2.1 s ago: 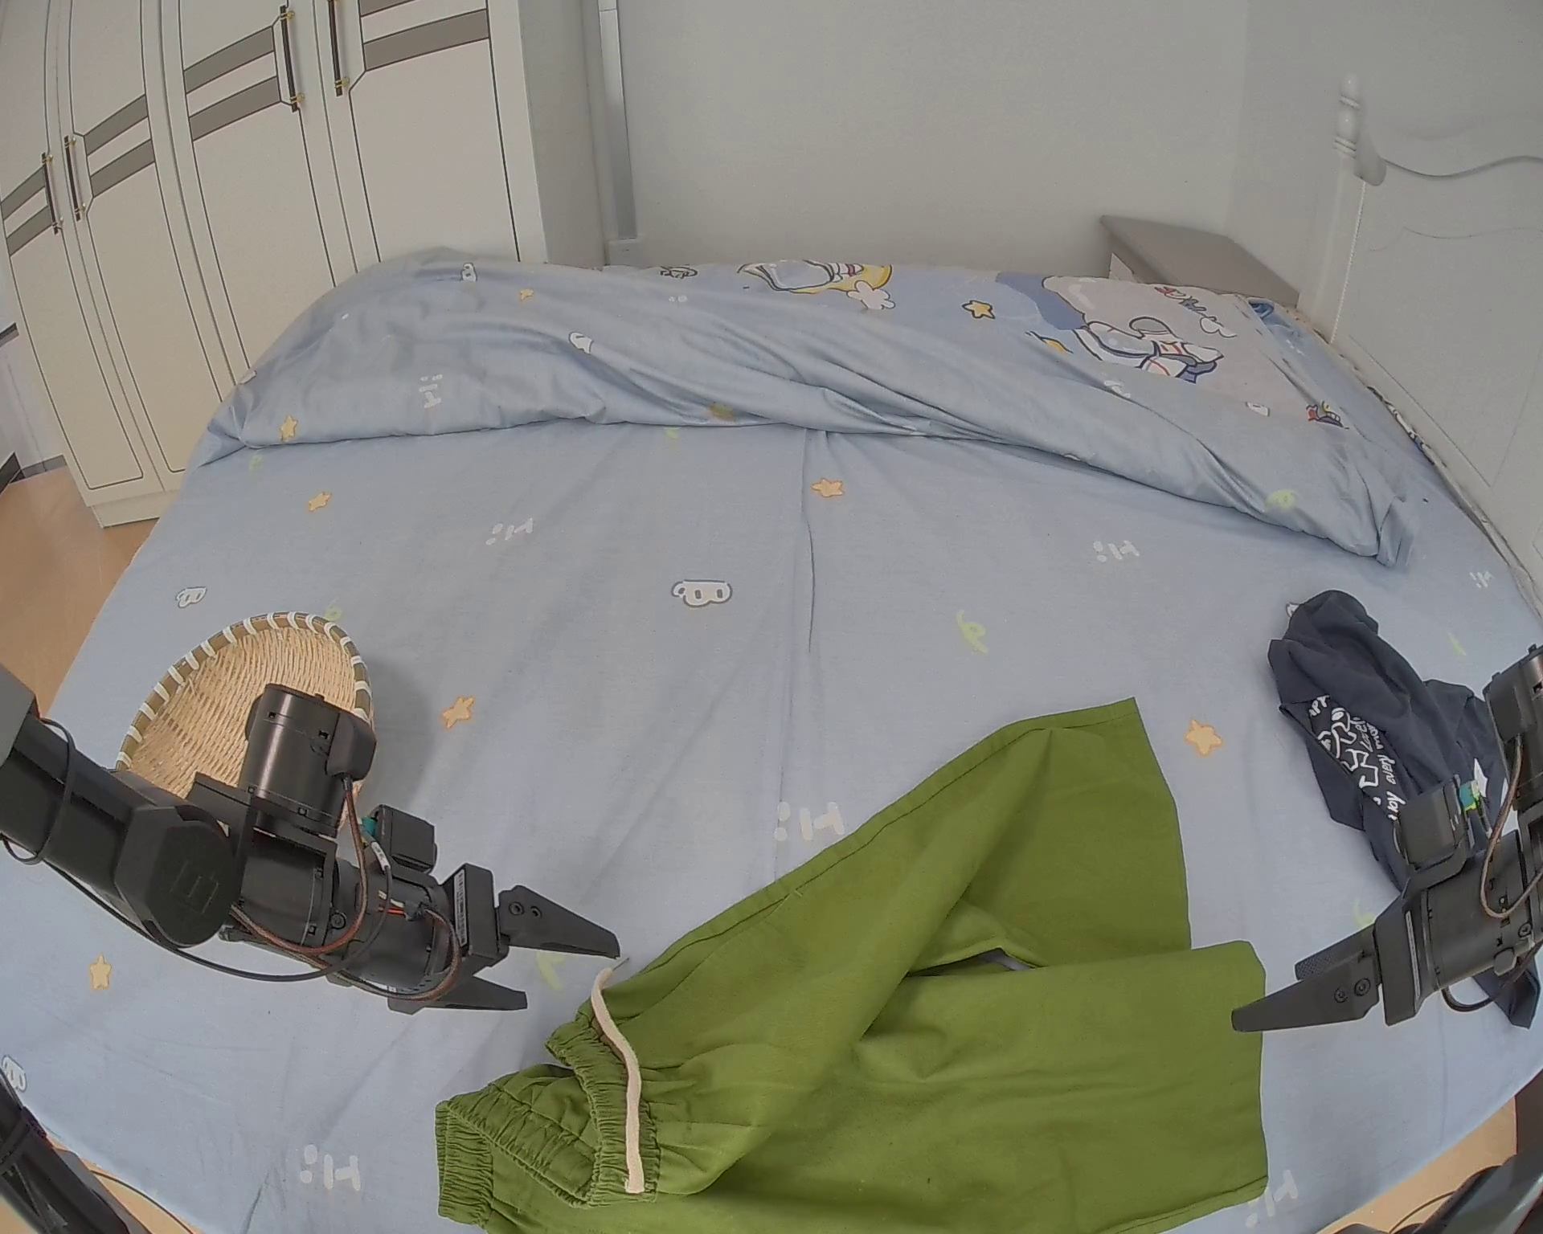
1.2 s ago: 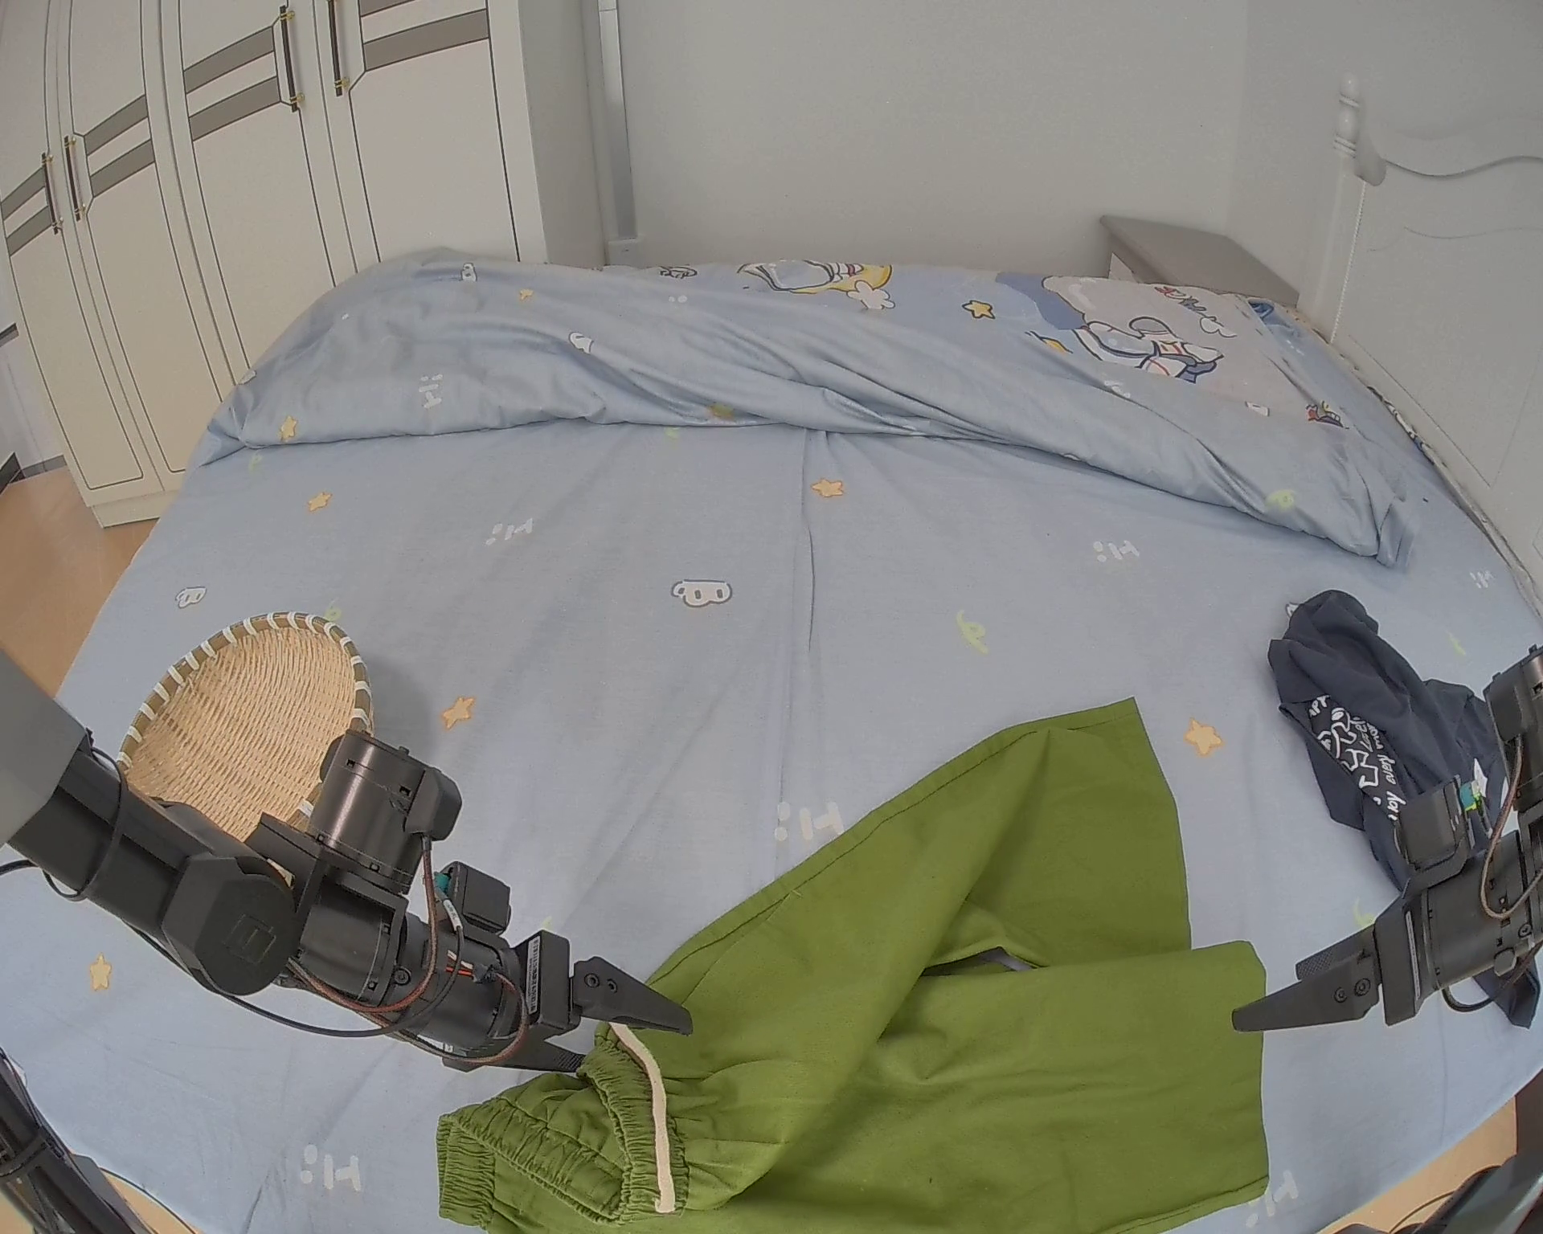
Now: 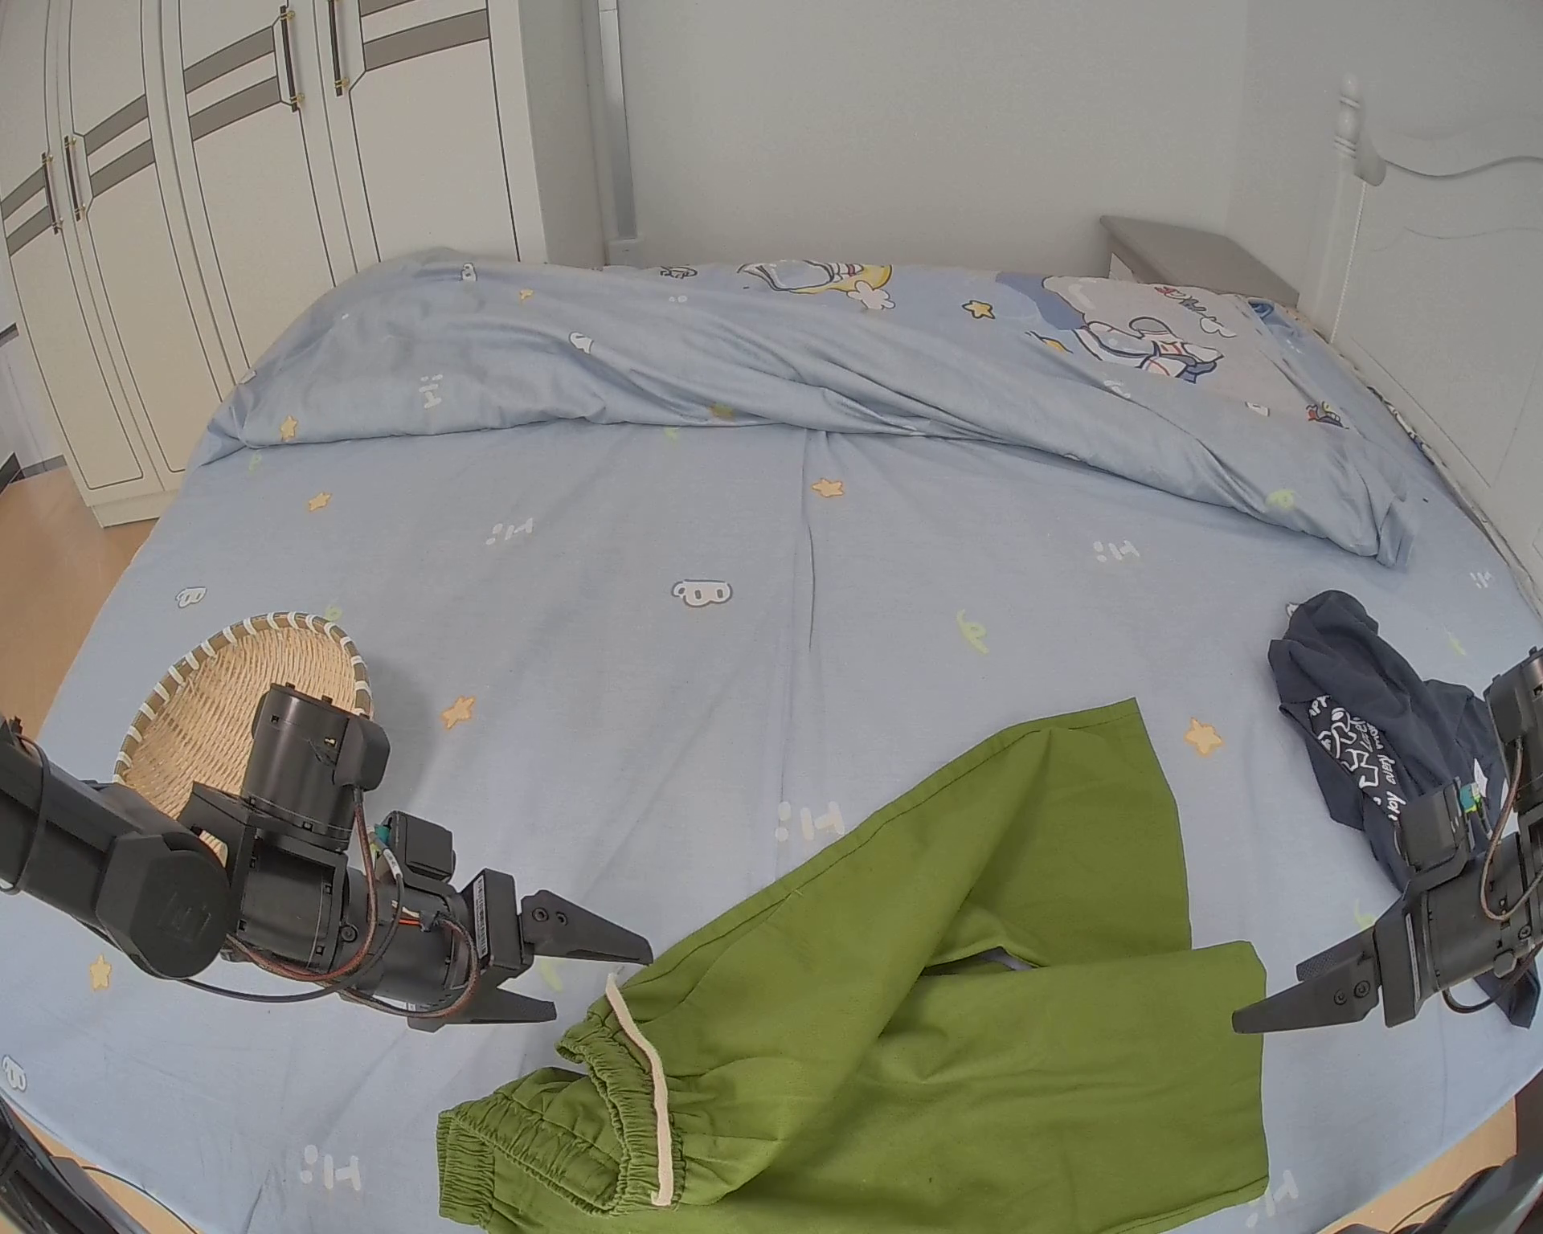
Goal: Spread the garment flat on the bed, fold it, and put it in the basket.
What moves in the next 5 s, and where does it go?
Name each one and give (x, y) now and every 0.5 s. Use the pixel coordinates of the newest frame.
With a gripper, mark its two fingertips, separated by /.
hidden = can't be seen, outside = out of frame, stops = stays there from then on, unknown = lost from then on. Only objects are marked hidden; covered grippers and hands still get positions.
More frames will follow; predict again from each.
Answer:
green shorts: (933, 1032) (933, 1032) (933, 1032) (931, 1030) (927, 1027) (910, 1019) (902, 1015) stops
left gripper: (653, 957)/(557, 1012) (649, 998)/(552, 1048) (682, 1017)/(589, 1063) (682, 1011)/(617, 1044) (658, 996)/(641, 1007) (649, 931)/(644, 938) (646, 901)/(641, 909) (644, 909)/(639, 916) (644, 909)/(639, 916) (644, 909)/(639, 916) (641, 897)/(636, 904)
right gripper: (1232, 1020)/(1237, 1029) (1232, 1020)/(1237, 1029) (1232, 1020)/(1237, 1029) (1232, 1017)/(1237, 1027) (1232, 1013)/(1237, 1023) (1234, 848)/(1237, 858) (1165, 668)/(1167, 675) (1097, 716)/(1107, 723) (1085, 718)/(1121, 723) (1092, 733)/(1119, 738) (1114, 740)/(1119, 747)

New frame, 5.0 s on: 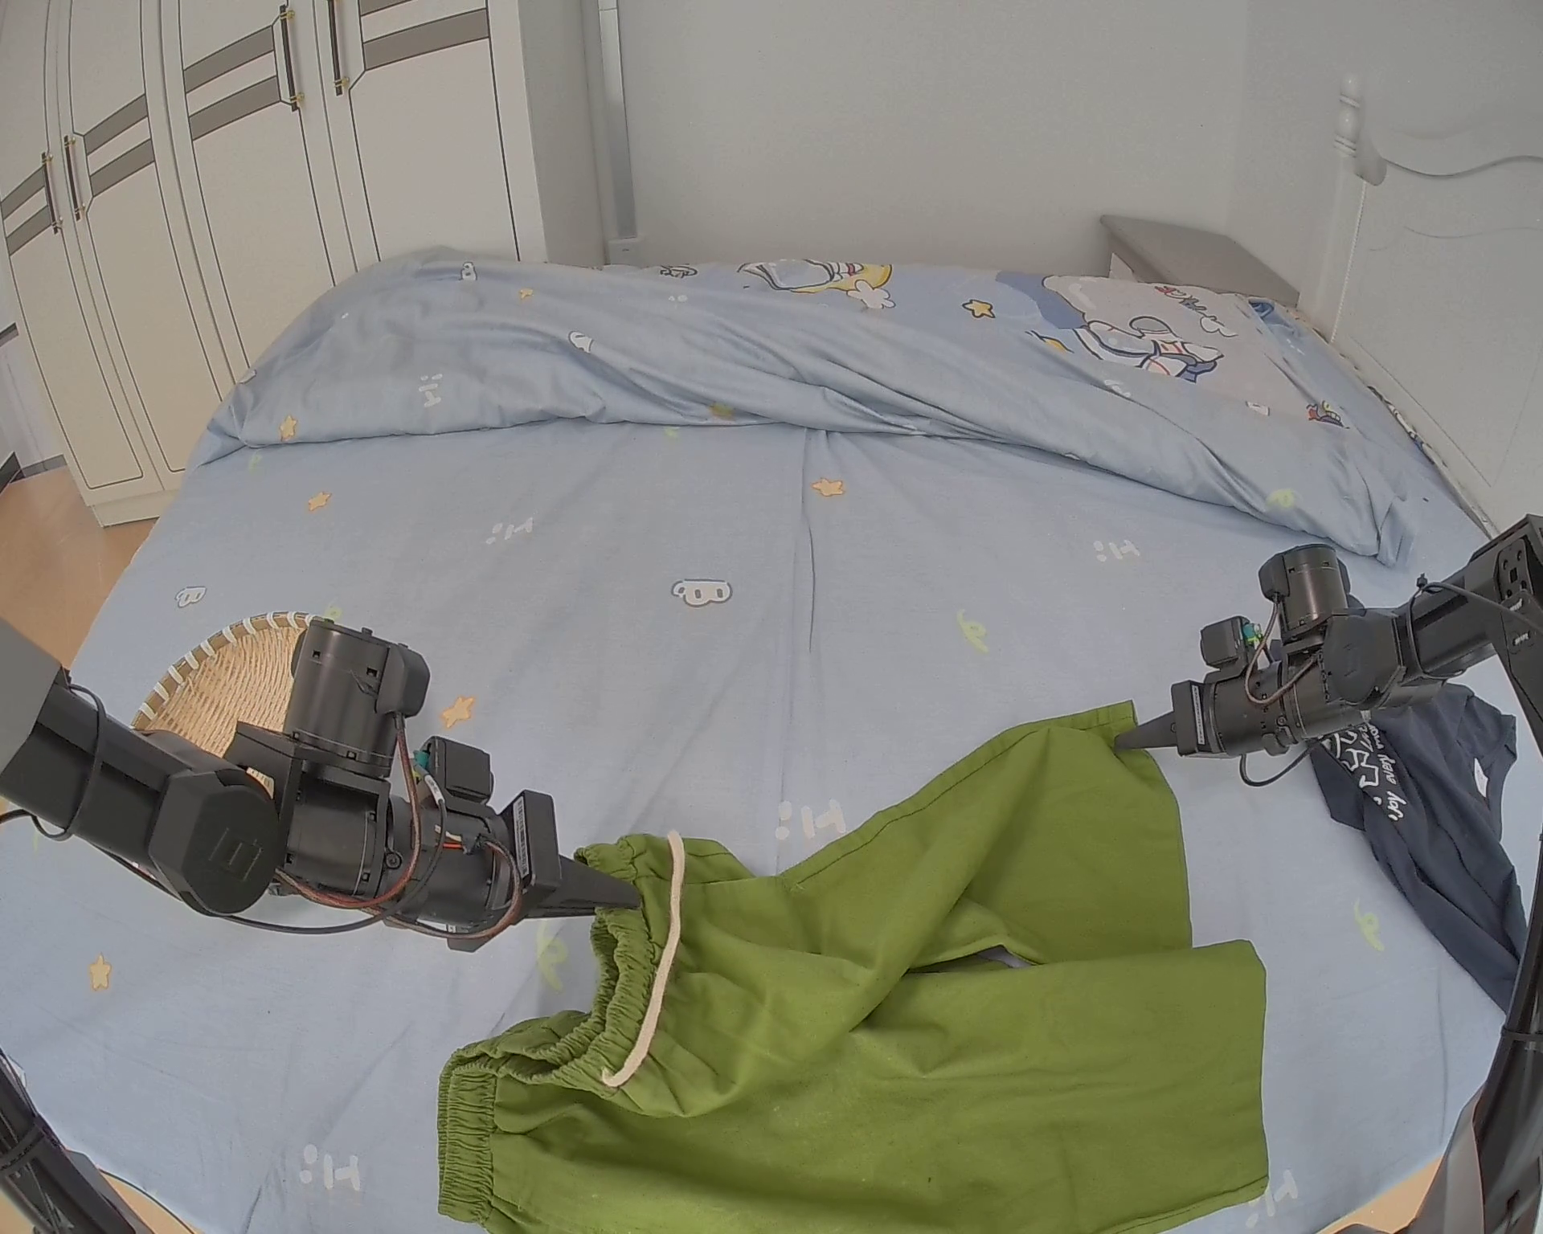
green shorts: (899, 1012) (886, 977) (874, 942) (861, 906) (861, 897) (861, 899) (853, 928) stops
left gripper: (641, 897)/(636, 904) (607, 829)/(602, 836) (572, 762)/(567, 769) (538, 694)/(533, 701) (530, 692)/(526, 699) (530, 692)/(526, 699) (535, 656)/(473, 723) (559, 806)/(481, 866) (583, 957)/(489, 1010) (599, 1009)/(520, 1047) (581, 1029)/(506, 1063)
right gripper: (1114, 740)/(1119, 747) (1119, 676)/(1124, 683) (1125, 611)/(1128, 619) (1131, 547)/(1133, 554) (1126, 528)/(1128, 535) (1126, 535)/(1128, 542) (1102, 562)/(1169, 588) (1166, 742)/(1232, 771) (1230, 923)/(1295, 954) (1201, 969)/(1267, 987) (1165, 959)/(1234, 979)

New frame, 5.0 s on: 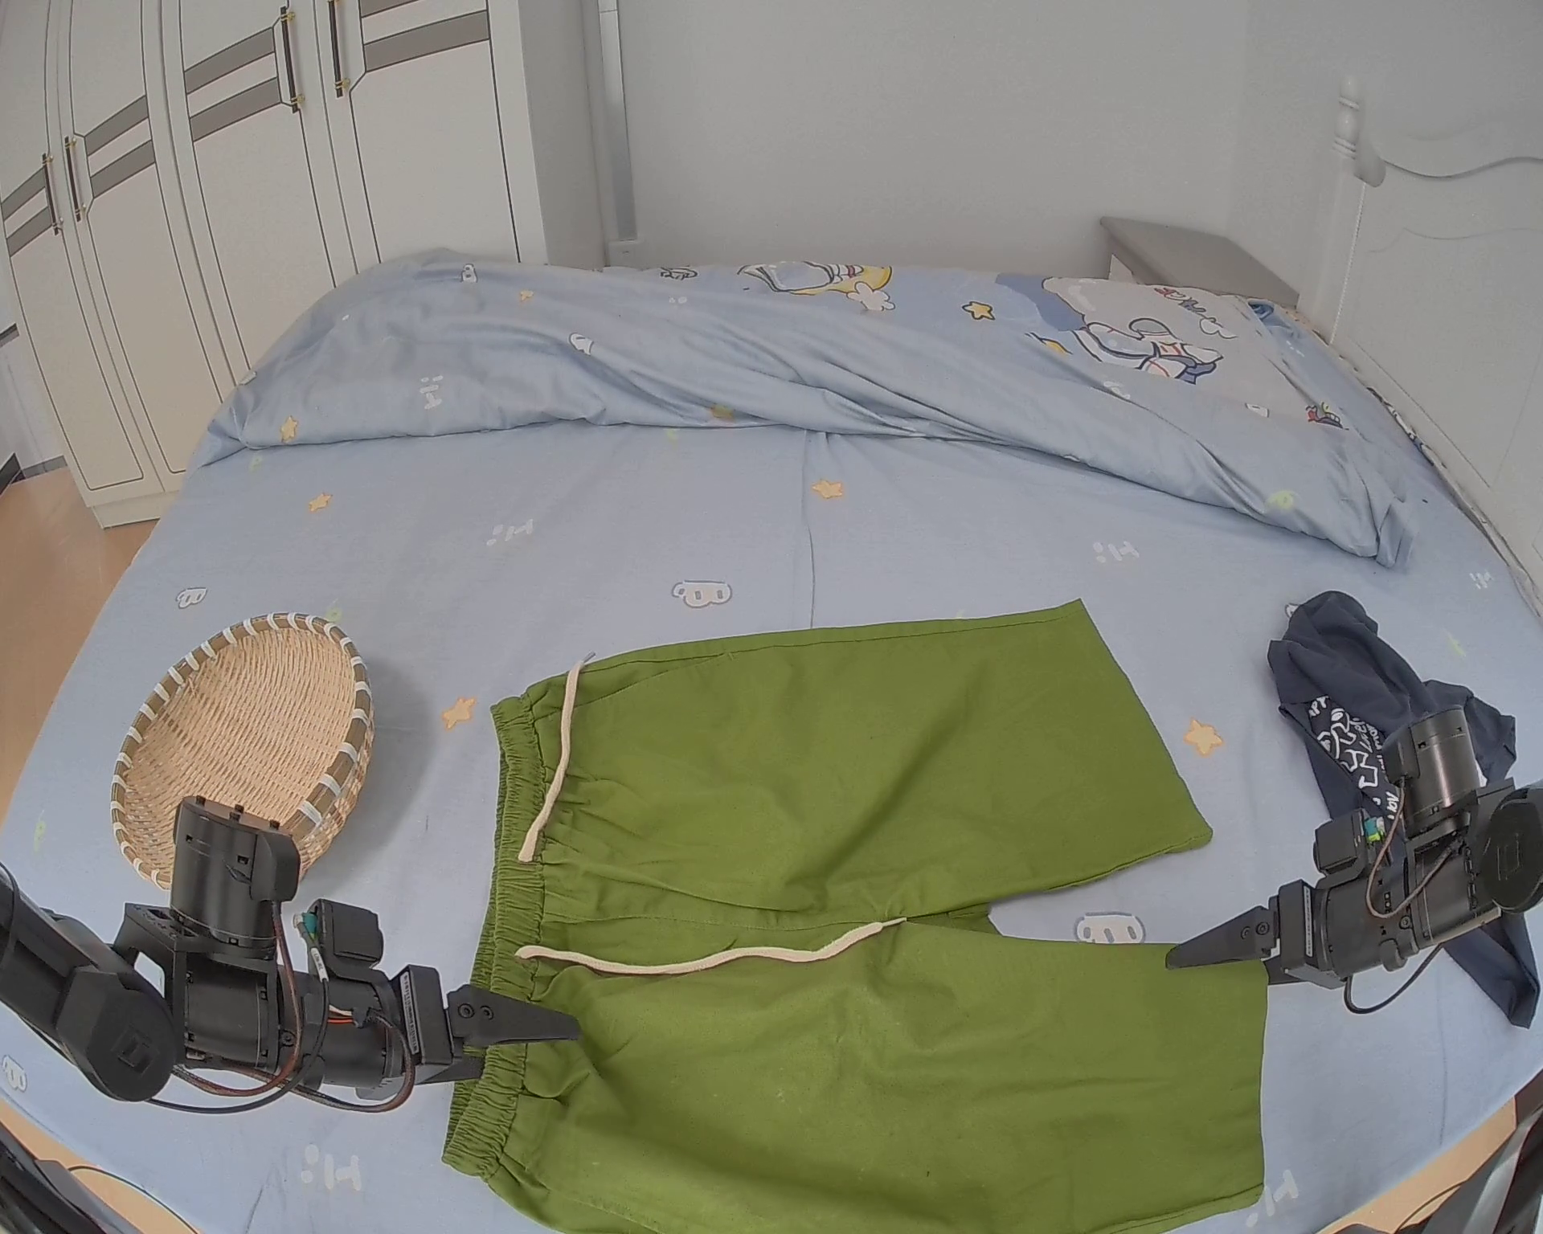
left gripper: (581, 1029)/(506, 1063) (515, 989)/(442, 1033) stops
right gripper: (1165, 959)/(1234, 979) (1161, 871)/(1226, 910) (1203, 850)/(1257, 893) (1256, 847)/(1298, 888) (1285, 850)/(1320, 893) (1219, 885)/(1269, 935) (1185, 913)/(1239, 958) (1165, 901)/(1225, 940) (1133, 1003)/(1195, 1027) (1102, 1105)/(1165, 1114) (1078, 1192)/(1141, 1188)

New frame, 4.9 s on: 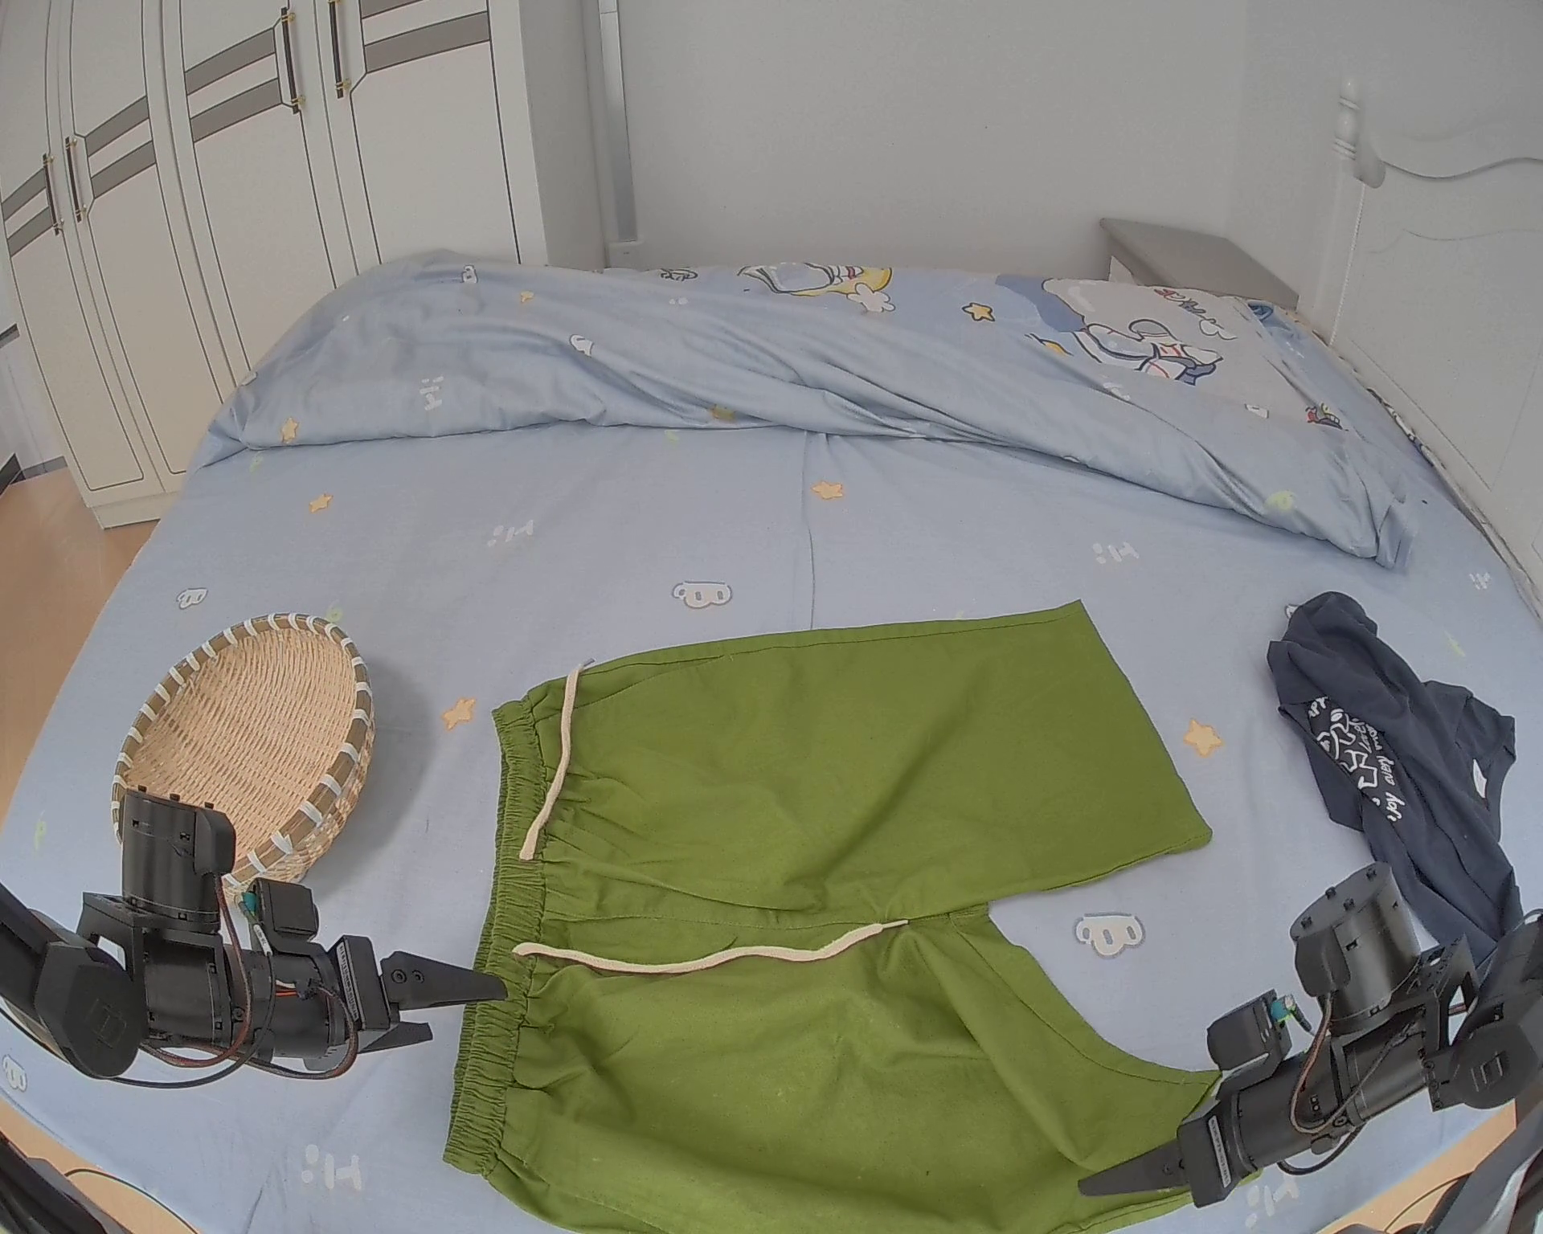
right gripper: (1078, 1186)/(1140, 1183) (1078, 1217)/(1143, 1207) (1116, 1171)/(1174, 1166) (1165, 1130)/(1221, 1126) (1167, 1100)/(1224, 1095) (1159, 1098)/(1217, 1093) (1143, 1096)/(1202, 1093) (1131, 1099)/(1193, 1095) (1122, 1110)/(1185, 1105) (1120, 1119)/(1171, 1117) (1146, 1101)/(1152, 1109)

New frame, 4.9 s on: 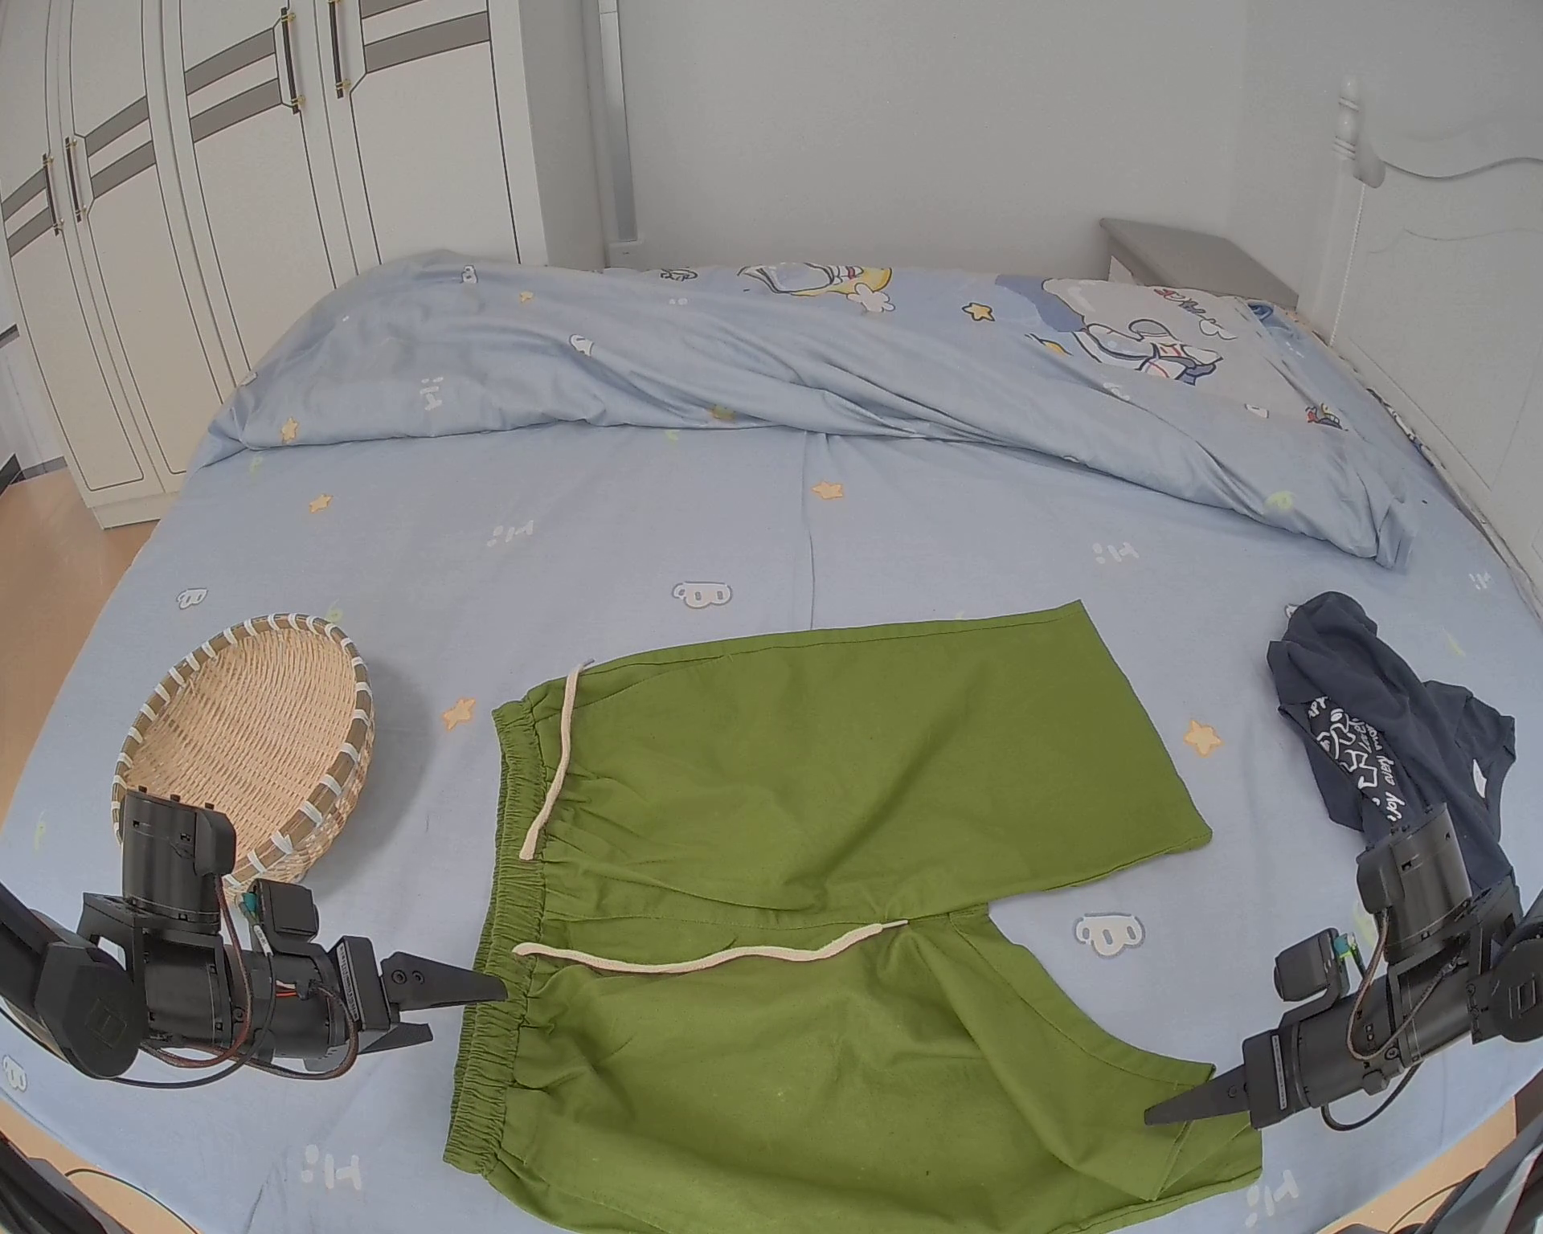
green shorts: (829, 923) (834, 923) (861, 923) stops
left gripper: (509, 991)/(434, 1034) (509, 991)/(434, 1034) (509, 988)/(434, 1032) (509, 988)/(434, 1032) (509, 988)/(434, 1032) (499, 993)/(424, 1032) (489, 1126)/(475, 1130) (538, 1132)/(489, 1146) (564, 1121)/(494, 1143) (543, 1116)/(501, 1133) (514, 1119)/(506, 1127)
right gripper: (1143, 1113)/(1150, 1121) (1157, 1053)/(1162, 1060) (1196, 887)/(1198, 894) (1227, 885)/(1230, 892) (1225, 901)/(1227, 909) (1205, 904)/(1218, 911) (1208, 1070)/(1218, 1075) (1218, 1132)/(1262, 1108) (1222, 1161)/(1279, 1124) (1220, 1167)/(1275, 1130) (1211, 1169)/(1261, 1147)

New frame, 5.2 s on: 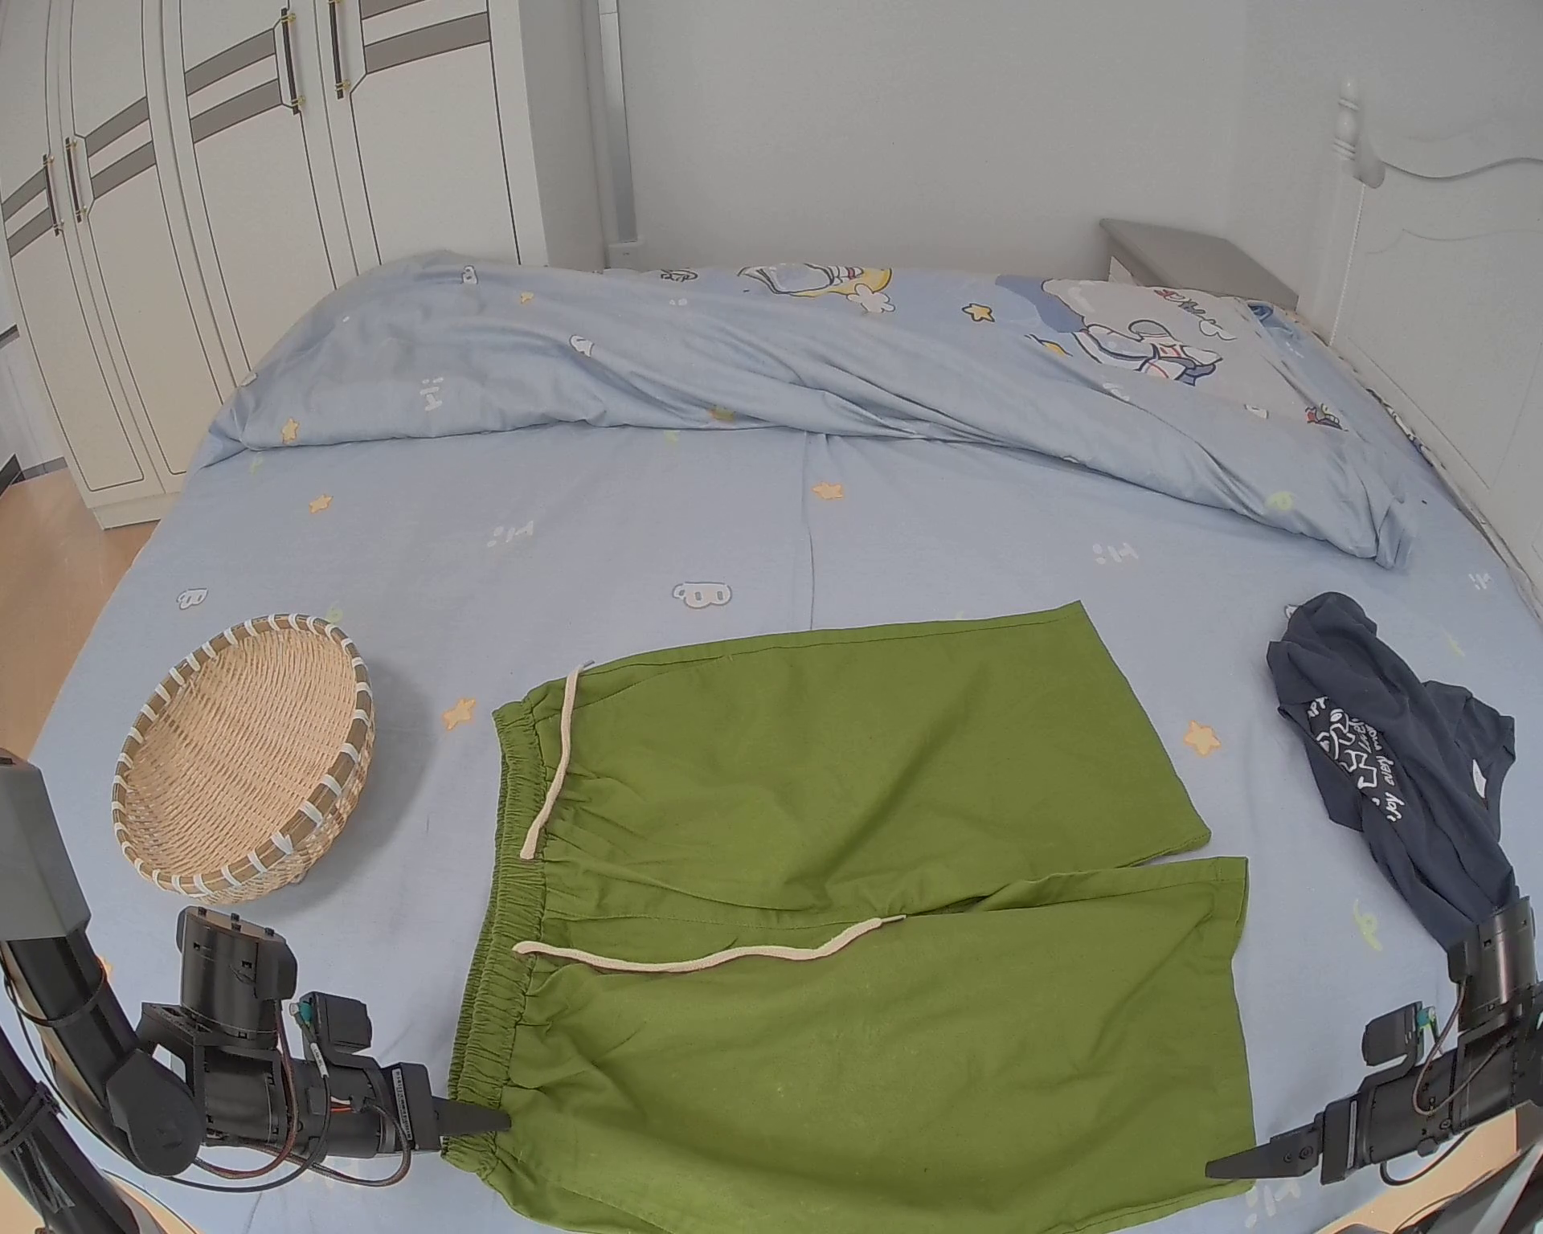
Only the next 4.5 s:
green shorts: (856, 925) (856, 925) (856, 925) (850, 911) (845, 897) (863, 807) (862, 747) (865, 736) (852, 739) (839, 742)
left gripper: (511, 1118)/(504, 1126) (509, 1116)/(504, 1123) (511, 1116)/(504, 1123) (502, 1090)/(495, 1097) (494, 1063)/(486, 1071) (474, 815)/(469, 824) (496, 665)/(491, 672) (523, 645)/(518, 653) (535, 643)/(530, 651) (547, 641)/(543, 648)
right gripper: (1205, 1169)/(1249, 1159) (1162, 1198)/(1210, 1186) (1189, 1181)/(1196, 1186) (1208, 1101)/(1213, 1107) (1228, 1021)/(1231, 1028) (1233, 788)/(1235, 798) (1199, 577)/(1201, 586) (1158, 543)/(1163, 554) (1140, 561)/(1157, 577) (1121, 578)/(1150, 600)

